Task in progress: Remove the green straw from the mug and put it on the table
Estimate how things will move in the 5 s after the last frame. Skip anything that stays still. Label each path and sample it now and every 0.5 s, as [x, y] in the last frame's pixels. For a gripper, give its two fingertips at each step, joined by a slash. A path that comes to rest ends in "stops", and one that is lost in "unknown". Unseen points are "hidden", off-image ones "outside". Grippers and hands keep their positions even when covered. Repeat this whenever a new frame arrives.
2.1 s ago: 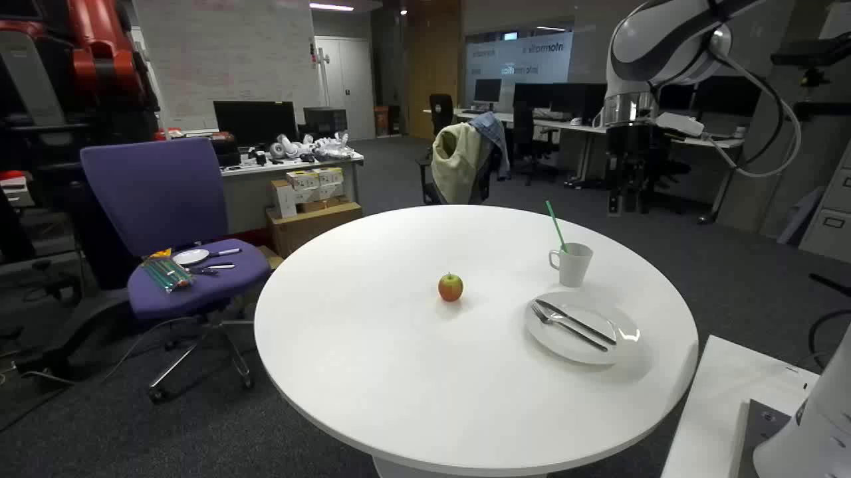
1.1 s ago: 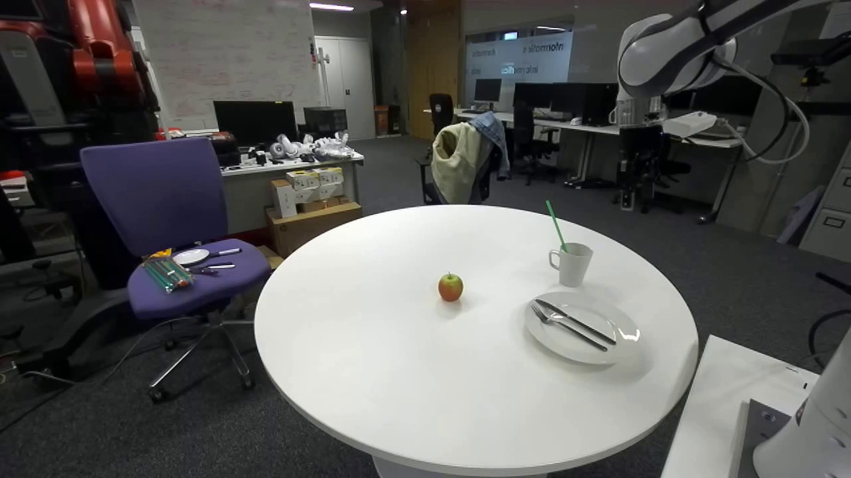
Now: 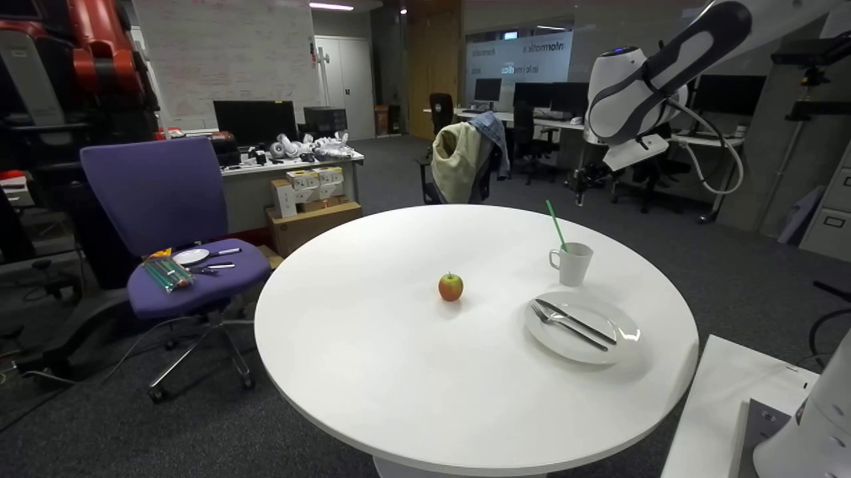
gripper: [607, 192]/[580, 204] [594, 190]/[567, 202] [589, 191]/[560, 202] [578, 195]/[548, 204] [576, 190]/[546, 199] [568, 190]/[539, 198] [562, 209]/[538, 220] [579, 198]/[559, 212] [572, 200]/[553, 215] [567, 200]/[548, 214] [562, 204]/[544, 218]

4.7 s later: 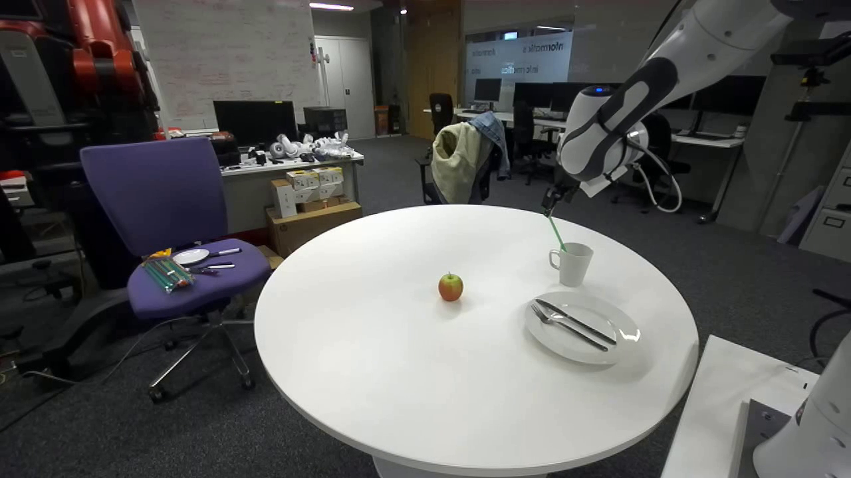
green straw: [560, 239] [560, 239] [560, 239] [562, 240] [564, 240] [565, 237] [565, 228] [559, 213] [544, 215] [530, 223] [518, 242]
gripper: [566, 201]/[547, 215] [561, 205]/[543, 219] [558, 208]/[541, 220] [550, 213]/[544, 218] [551, 210]/[544, 216] [549, 212]/[549, 212] [552, 198]/[551, 198] [549, 181]/[549, 181] [525, 186]/[525, 186] [523, 183]/[522, 183] [518, 210]/[517, 210]

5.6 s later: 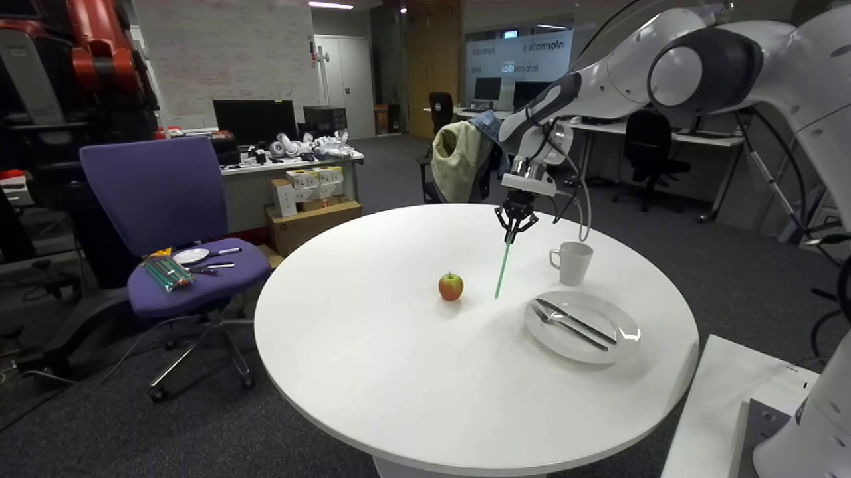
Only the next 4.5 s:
green straw: [503, 266] [493, 273] [491, 281] [490, 289] [493, 295] stops
gripper: [509, 246]/[509, 246] [507, 249]/[507, 248] [509, 261]/[508, 261] [510, 268]/[510, 268] [515, 272]/[507, 271] [519, 272]/[505, 270] [537, 249]/[509, 250] [549, 204]/[519, 209] [551, 193]/[527, 201] [551, 196]/[529, 204]

